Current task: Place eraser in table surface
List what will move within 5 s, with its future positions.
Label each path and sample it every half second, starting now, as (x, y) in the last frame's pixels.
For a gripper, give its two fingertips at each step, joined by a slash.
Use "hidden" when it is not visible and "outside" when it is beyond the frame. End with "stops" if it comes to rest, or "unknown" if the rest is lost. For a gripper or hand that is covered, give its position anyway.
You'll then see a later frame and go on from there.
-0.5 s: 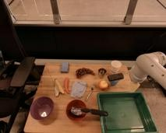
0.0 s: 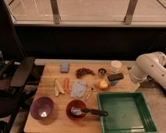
black rectangular eraser: (116, 77) (116, 77) (116, 77) (116, 77) (116, 77) (116, 77) (116, 75) (110, 75) (101, 77) (89, 78) (89, 76)
robot's right gripper: (130, 92)/(126, 76) (130, 92)/(126, 76) (130, 91)/(126, 75) (121, 82)/(115, 68) (116, 82)/(109, 68) (114, 82)/(109, 72) (113, 78)/(112, 76) (112, 74)/(112, 73) (99, 78)/(99, 77) (88, 80)/(87, 79) (87, 78)/(86, 77)

